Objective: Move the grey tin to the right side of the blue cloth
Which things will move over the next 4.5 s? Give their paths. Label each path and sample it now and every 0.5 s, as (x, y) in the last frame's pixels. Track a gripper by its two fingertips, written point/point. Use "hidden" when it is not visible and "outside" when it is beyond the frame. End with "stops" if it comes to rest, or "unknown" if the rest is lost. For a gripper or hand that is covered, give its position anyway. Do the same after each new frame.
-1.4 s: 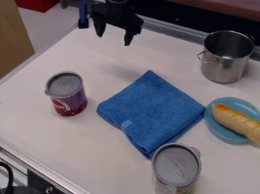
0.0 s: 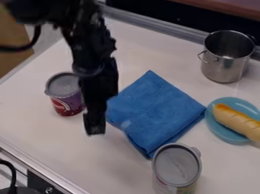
grey-lidded tin with white label: (176, 174) (176, 174) (176, 174) (183, 173) (188, 168) (199, 167) (208, 158) (216, 151) (218, 149) (218, 149)
black robot gripper: (97, 118)/(95, 134) (113, 138)/(115, 160) (128, 157)/(134, 186) (137, 155)/(153, 189) (144, 151)/(167, 186) (159, 158)/(182, 192) (172, 152)/(198, 184) (181, 147)/(211, 177) (180, 144)/(210, 173) (149, 113)/(177, 132)

